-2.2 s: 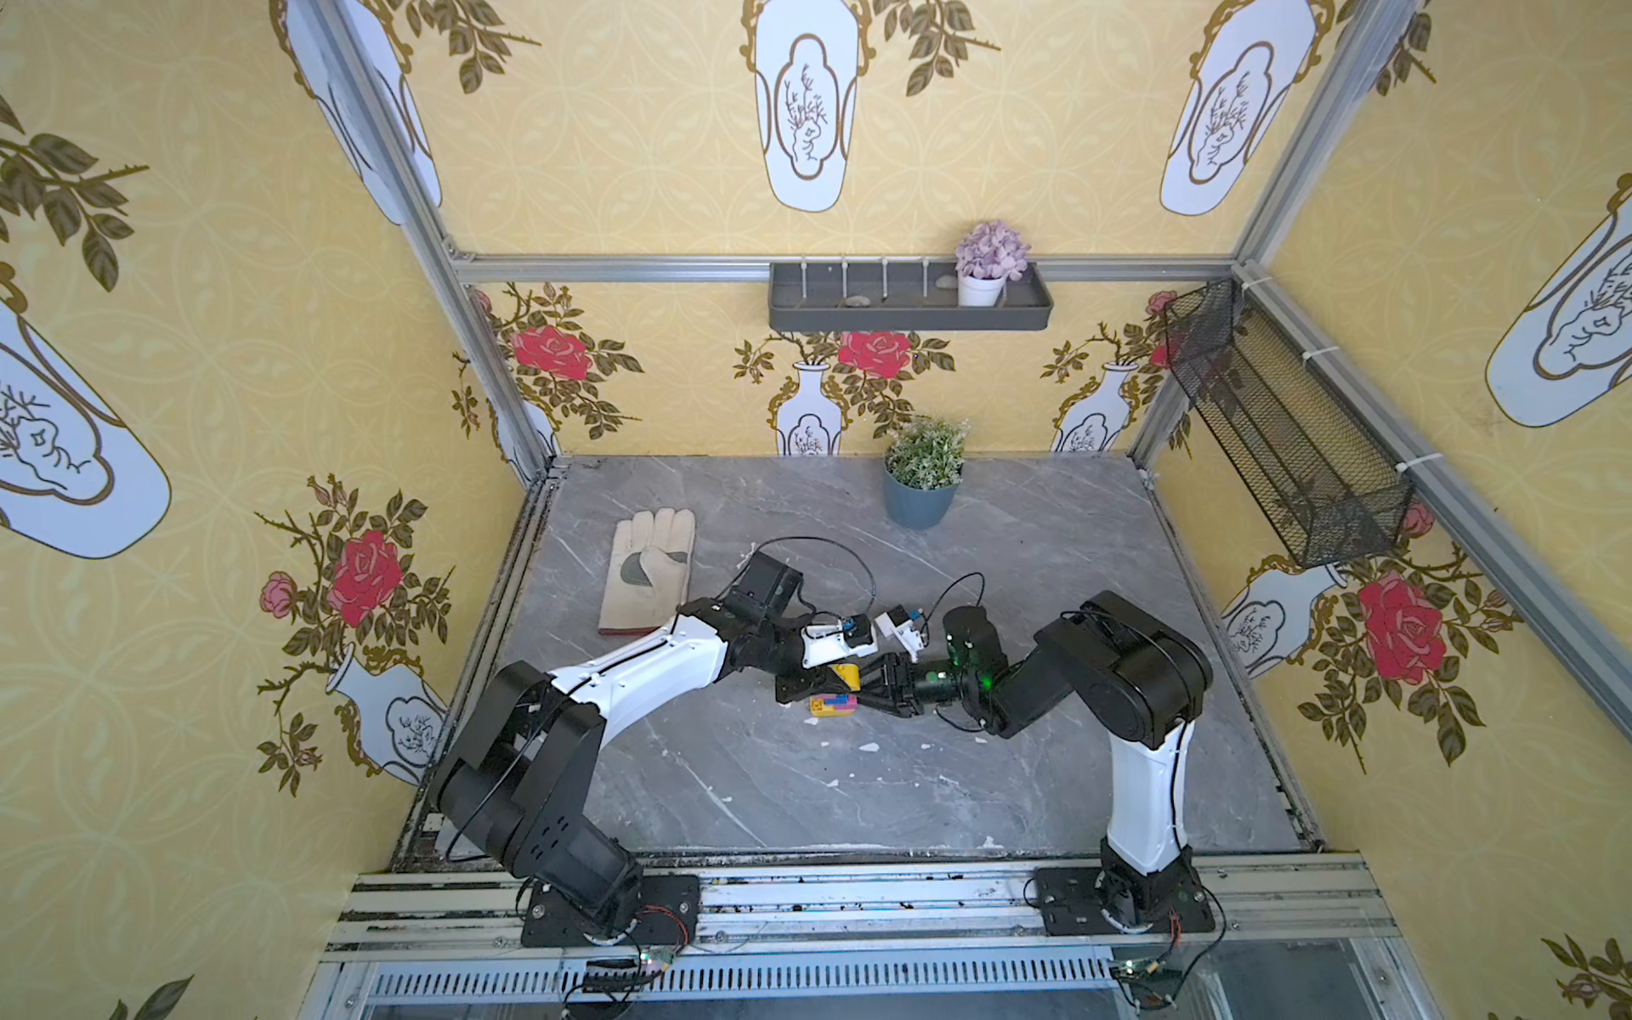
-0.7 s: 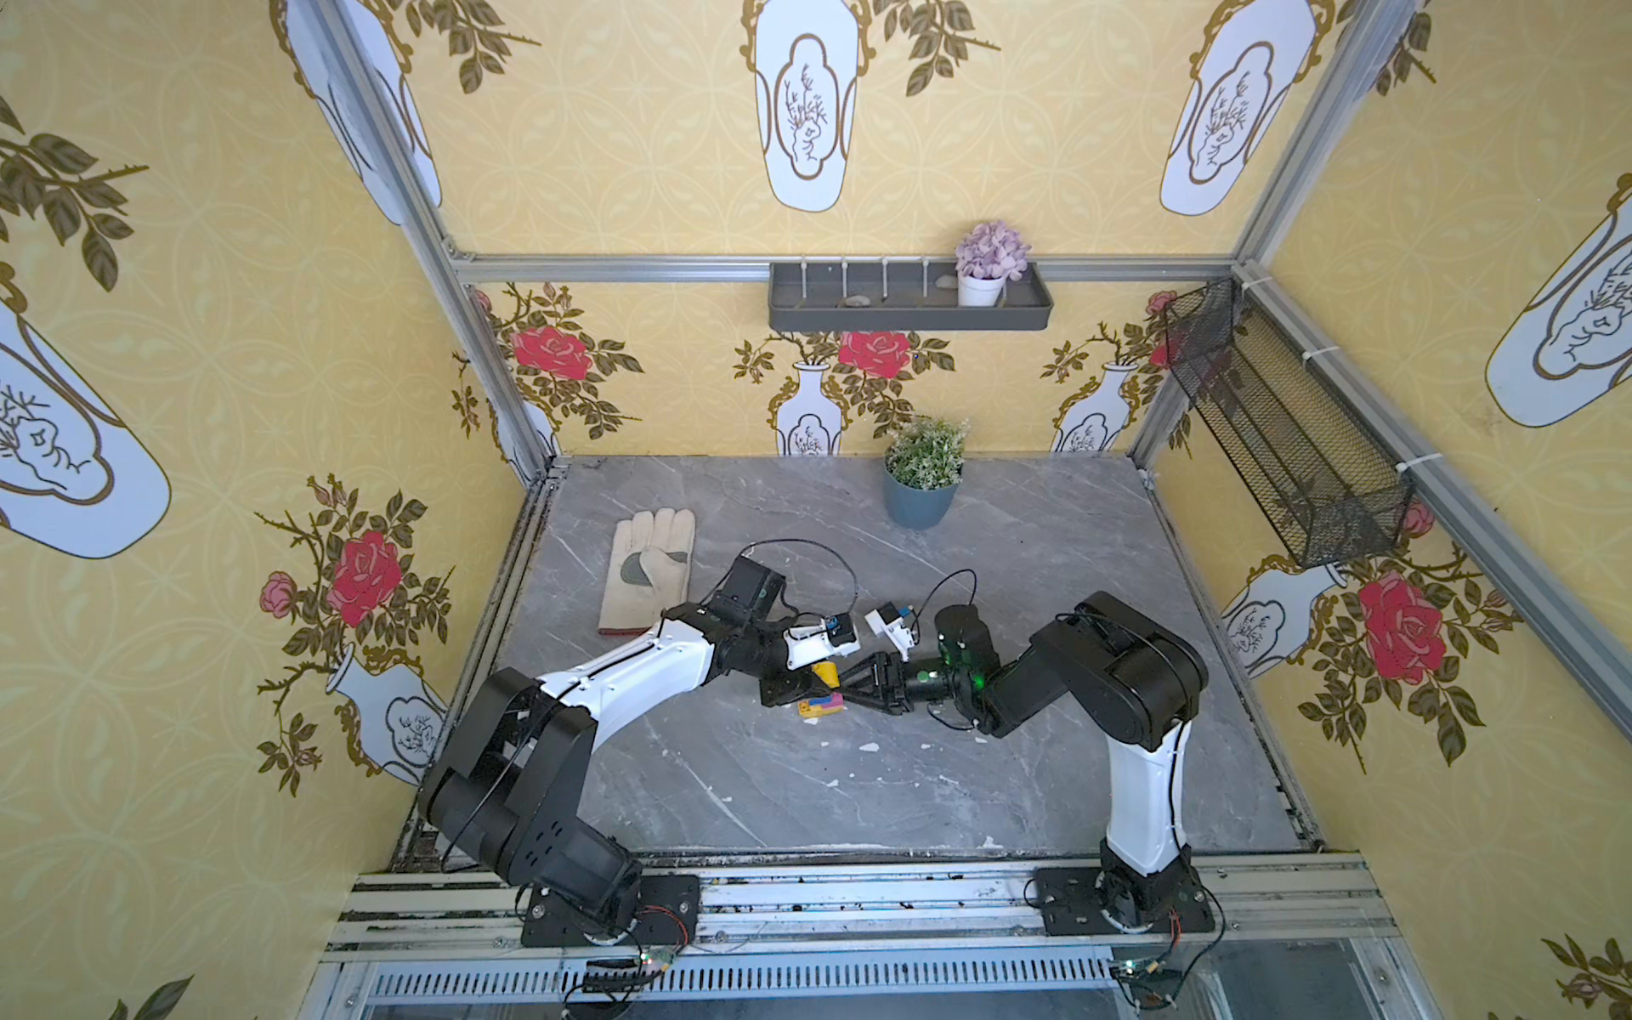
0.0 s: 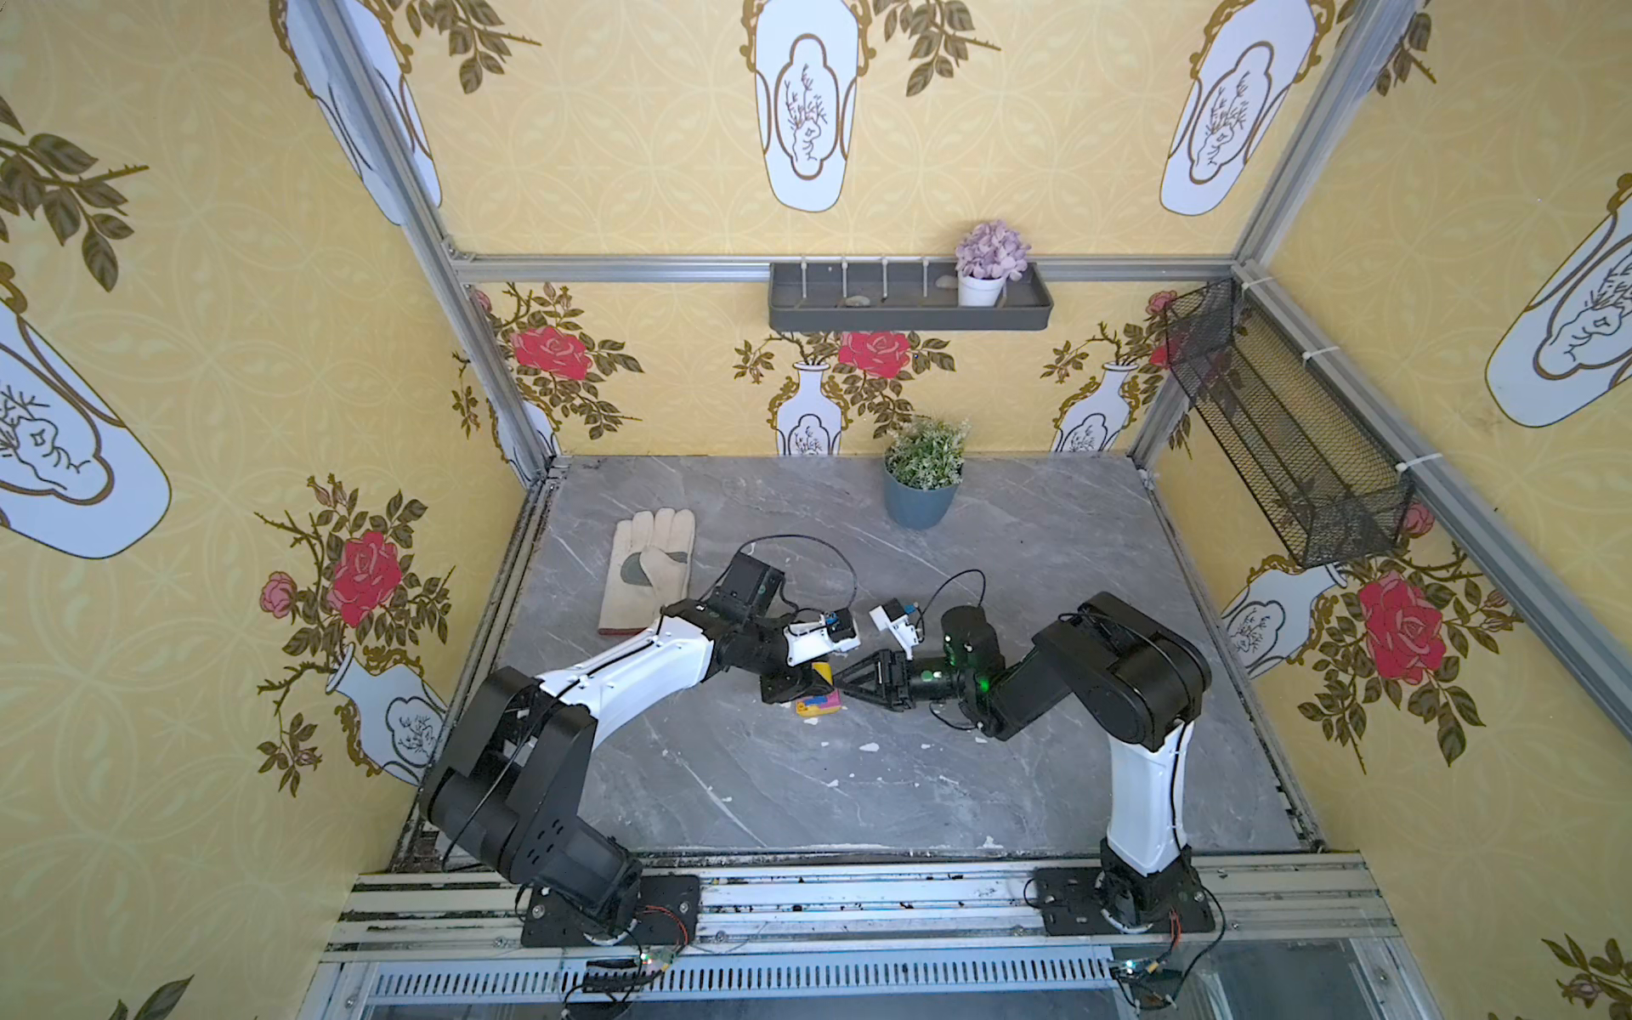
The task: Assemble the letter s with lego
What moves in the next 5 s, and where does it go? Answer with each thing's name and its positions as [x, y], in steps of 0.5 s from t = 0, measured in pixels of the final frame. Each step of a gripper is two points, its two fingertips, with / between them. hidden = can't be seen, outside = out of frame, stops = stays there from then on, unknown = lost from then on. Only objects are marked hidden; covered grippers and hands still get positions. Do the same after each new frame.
robot's left gripper: [826, 661]/[831, 690] [832, 648]/[837, 683] [834, 599]/[846, 640] [754, 595]/[804, 635] [727, 610]/[783, 641] [720, 613]/[778, 642] [718, 620]/[776, 648] stops
robot's right gripper: [839, 689]/[852, 699] [846, 683]/[860, 691] [872, 678]/[898, 683] [853, 702]/[874, 669] [825, 719]/[837, 671] [827, 723]/[834, 685] [828, 716]/[832, 692] [830, 715]/[834, 697] stops

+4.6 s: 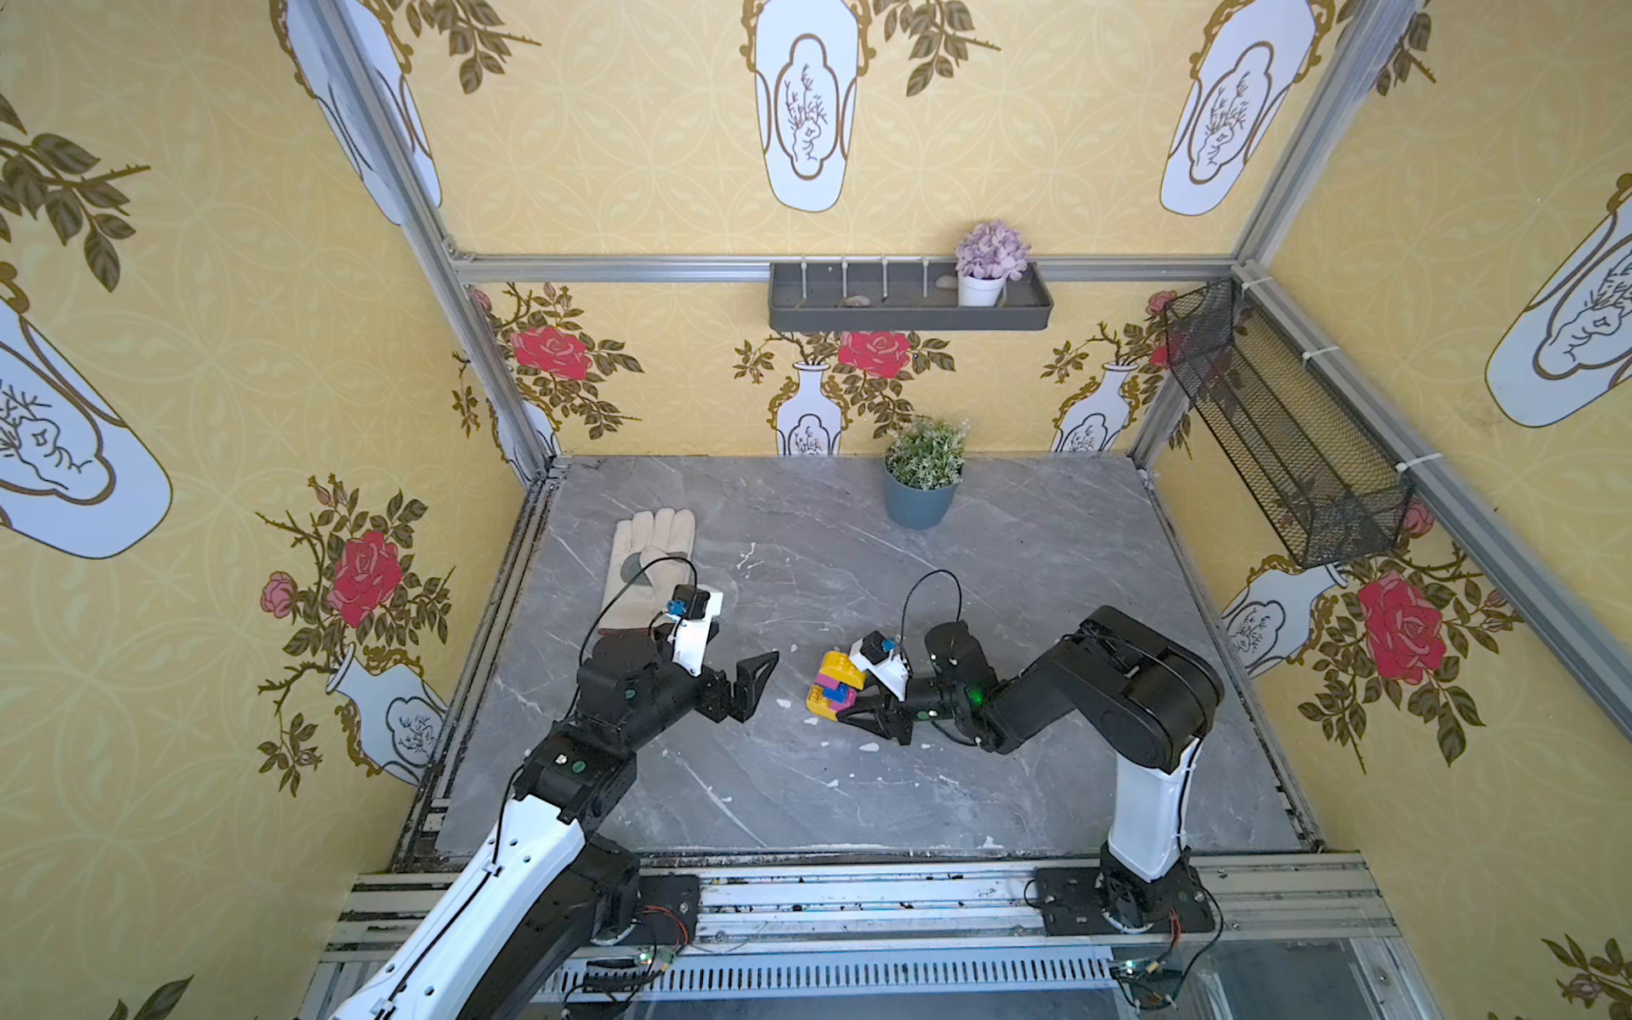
multicolored lego letter S: [836, 683] [839, 683] [839, 681] [831, 678] [829, 669] [830, 662] stops
robot's right gripper: [839, 716]/[844, 699] [842, 715]/[847, 699] [844, 712]/[850, 697] [835, 710]/[840, 698] [835, 697]/[840, 692] [836, 692]/[840, 691] [833, 681]/[838, 684] stops

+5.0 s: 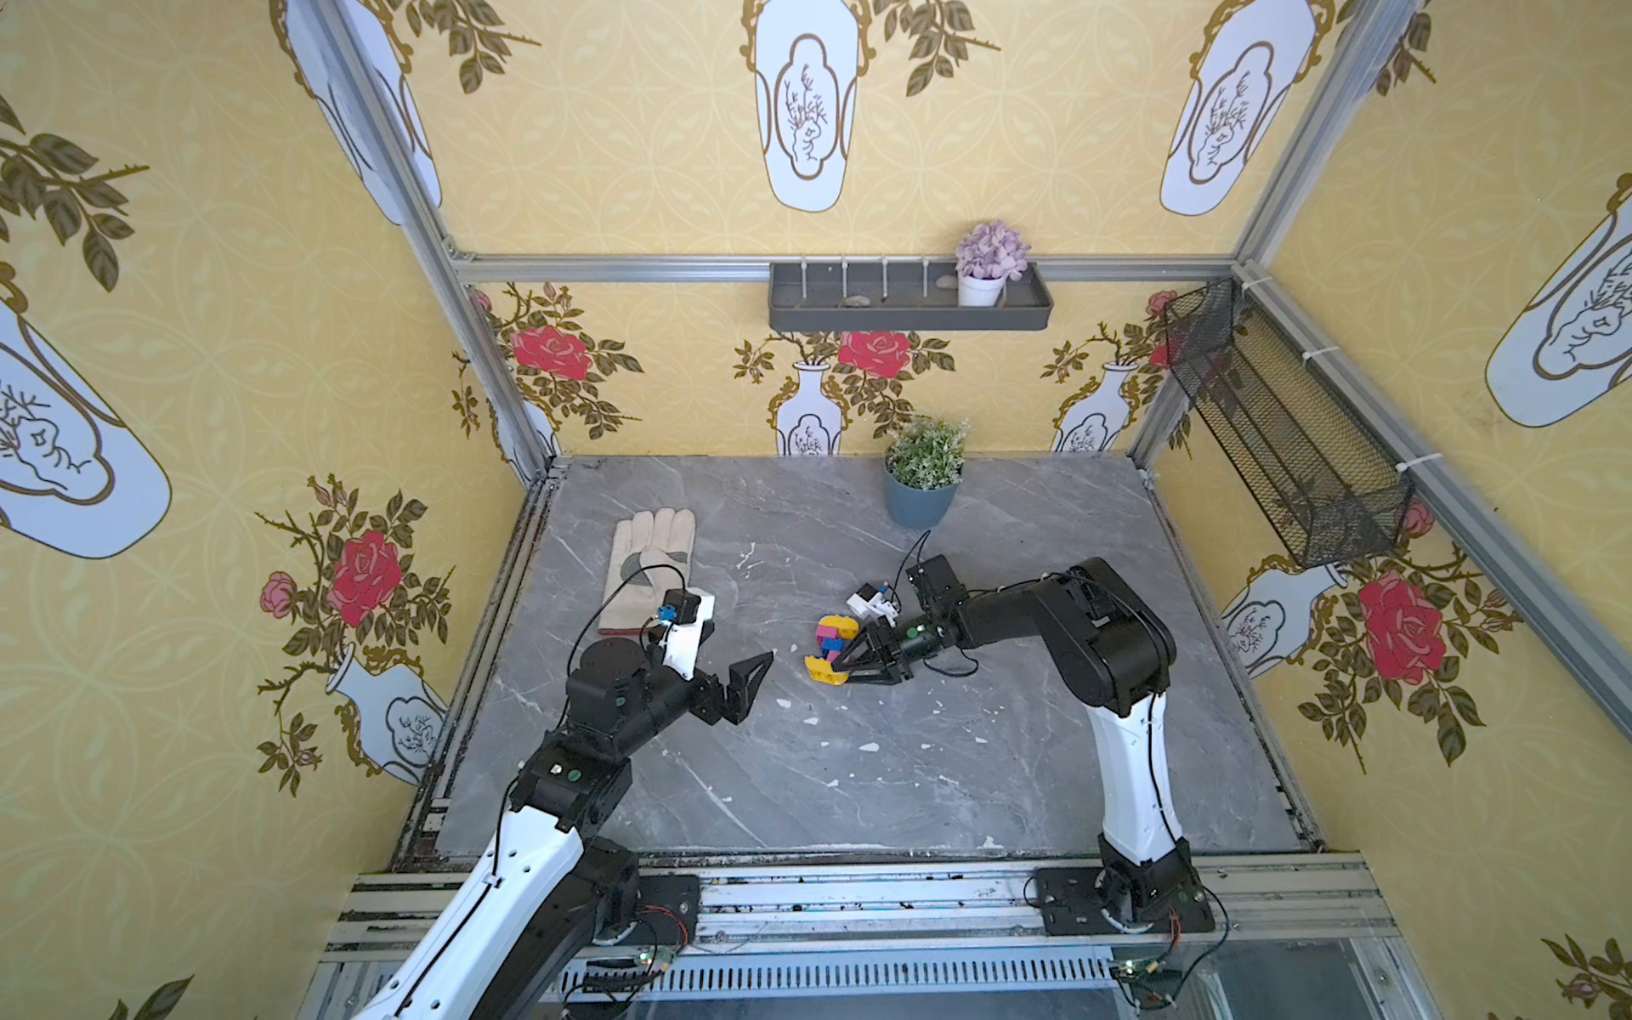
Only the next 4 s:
robot's left gripper: [714, 626]/[770, 655] [711, 623]/[768, 653] [708, 623]/[766, 652] [697, 607]/[758, 626] [659, 599]/[725, 597] [612, 615]/[682, 608] stops
robot's right gripper: [836, 669]/[845, 680] [839, 658]/[856, 672] [834, 661]/[865, 669] [898, 642]/[938, 645] [1041, 563]/[1092, 577] [1062, 623]/[1119, 632] stops

